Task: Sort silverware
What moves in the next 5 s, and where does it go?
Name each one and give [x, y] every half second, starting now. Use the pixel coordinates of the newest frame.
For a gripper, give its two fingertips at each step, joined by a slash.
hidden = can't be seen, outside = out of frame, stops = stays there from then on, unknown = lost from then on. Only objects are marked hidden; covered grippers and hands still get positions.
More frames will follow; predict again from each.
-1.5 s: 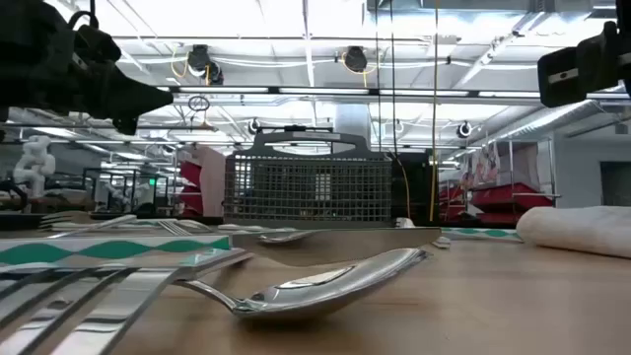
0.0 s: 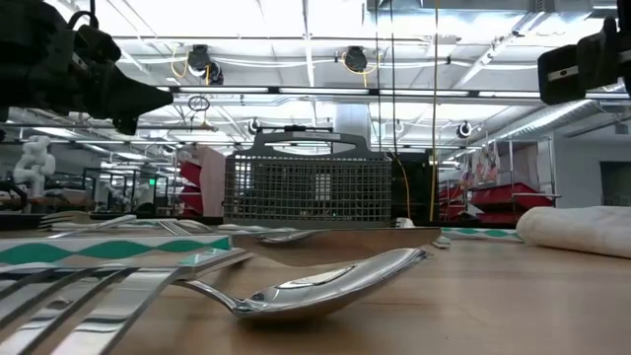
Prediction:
robot's left gripper: [171, 101]/[171, 101] [171, 101]/[171, 101] [171, 101]/[171, 100] [172, 99]/[171, 98] [177, 74]/[177, 73] [163, 51]/[163, 50] [181, 1]/outside [182, 83]/[183, 82] [153, 84]/[152, 81] [134, 126]/[146, 121] [89, 176]/[107, 176]
robot's right gripper: outside/[616, 16] outside outside outside outside outside/[513, 3] [511, 5]/[495, 36] [492, 51]/[484, 79] [489, 72]/[484, 99] stops

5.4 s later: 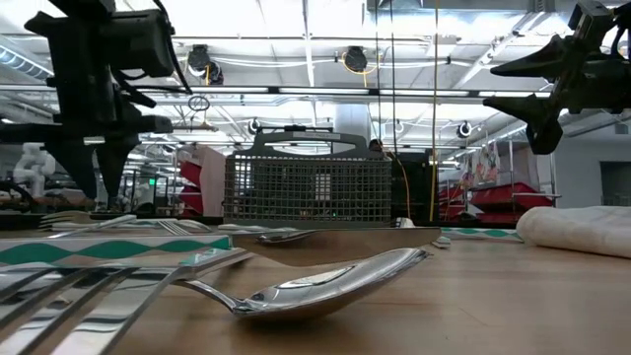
knife with teal patterned handle: [94, 227] [94, 227] [94, 227] [97, 226] [116, 224] [200, 167] [235, 107] [245, 91] [248, 114] [251, 144] [254, 173]
robot's left gripper: [92, 197]/[111, 196] [100, 213]/[119, 213] [94, 219]/[113, 220] [90, 239]/[102, 240] [112, 231]/[115, 231] [206, 174]/[209, 173] [259, 84]/[261, 83] [255, 68]/[256, 68] [251, 112]/[253, 112] [256, 141]/[258, 140] [257, 135]/[266, 132]

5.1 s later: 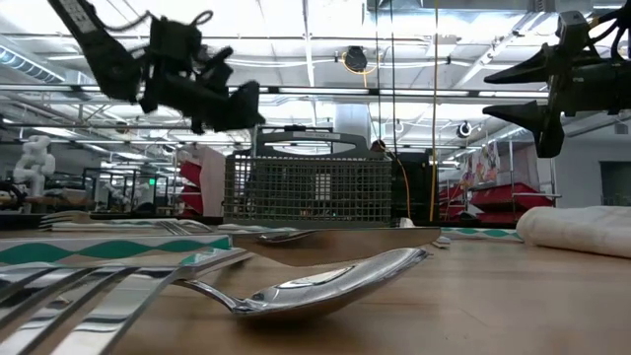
fork with teal patterned handle: [104, 221] [104, 221] [104, 221] [104, 221] [126, 185] [148, 149] [191, 72] hidden [232, 4] [256, 49] [262, 77]
robot's left gripper: [255, 123]/[265, 119] [182, 136]/[194, 134] [143, 193]/[157, 195] [125, 211]/[137, 215] [124, 234]/[127, 234] [134, 203]/[136, 203] [208, 86]/[209, 84] outside outside [254, 42]/[253, 45] [282, 82]/[281, 84]

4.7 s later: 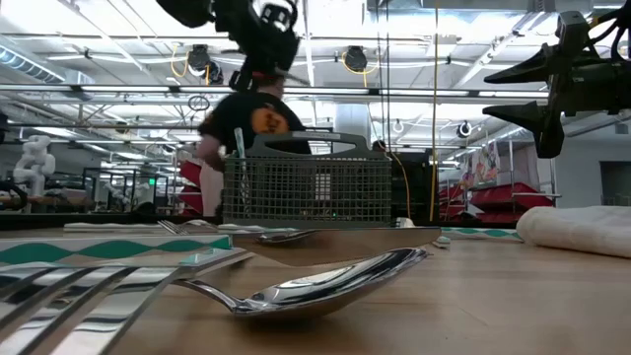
fork with teal patterned handle: [266, 67] [260, 84] [253, 101] [259, 115] [265, 135] [268, 139] [274, 155] [276, 172] [275, 178] stops
robot's left gripper: [274, 68]/[273, 70] [275, 94]/[273, 95] [258, 106]/[256, 107] [263, 118]/[261, 119] [264, 126]/[262, 127] [267, 129]/[263, 130] [270, 130]/[264, 133] [271, 129]/[261, 134] [278, 36]/[276, 46] outside outside
robot's right gripper: [484, 83]/[483, 110] [484, 85]/[483, 111] [484, 85]/[483, 111] [483, 86]/[483, 112] [483, 86]/[483, 111] [483, 86]/[483, 111] [483, 86]/[483, 111] [483, 86]/[483, 111] [482, 70]/[481, 94] [457, 97]/[464, 104] [439, 157]/[444, 160]

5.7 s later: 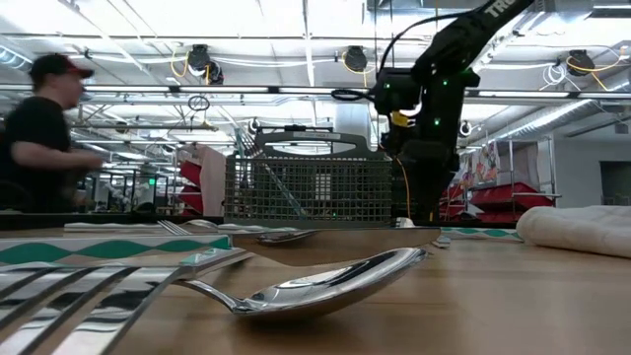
fork with teal patterned handle: [456, 232] [456, 232] [456, 212] [391, 100] [324, 50] [298, 83] [292, 108] [296, 124] [298, 152] [299, 166] [299, 168]
robot's left gripper: outside [210, 1]/outside outside outside [197, 6]/outside [198, 16]/[201, 5] [198, 16]/[201, 5] [198, 16]/[201, 5] [198, 16]/[201, 5] [198, 16]/[201, 5] [197, 22]/[200, 11]
robot's right gripper: [421, 214]/[426, 214] [418, 238]/[423, 236] [427, 232]/[427, 232] [365, 105]/[365, 105] [317, 12]/[317, 12] [295, 72]/[295, 72] [287, 97]/[287, 97] [290, 110]/[290, 110] [293, 112]/[295, 113] [299, 66]/[307, 72] [393, 125]/[401, 131]

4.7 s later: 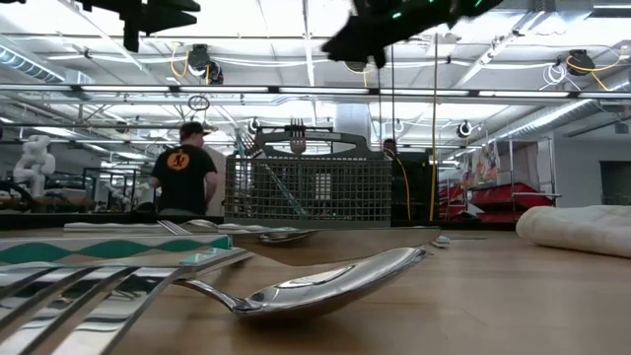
knife with teal patterned handle: [294, 231] [294, 231] [294, 231] [294, 231] [294, 231] [283, 192] [267, 124] [256, 72] [261, 93] [246, 94] [234, 101]
shiny steel fork: [74, 299] [74, 299] [77, 299] [83, 299] [91, 300] [118, 302] [133, 303] stops
robot's left gripper: [197, 19]/[200, 8] [197, 22]/[200, 11] [198, 22]/[201, 9] [198, 27]/[200, 14] [197, 30]/[200, 19] [197, 35]/[199, 24] [195, 33]/[198, 21] [186, 24]/[188, 12] [184, 32]/[186, 22] stops
robot's right gripper: [322, 53]/[328, 60] [408, 158]/[423, 162] [333, 149]/[344, 163] [286, 203]/[297, 209] [290, 252]/[299, 253] [294, 225]/[294, 225] [250, 72]/[250, 72] [253, 66]/[253, 66] [260, 85]/[260, 85] [237, 77]/[237, 77] [231, 93]/[231, 93]

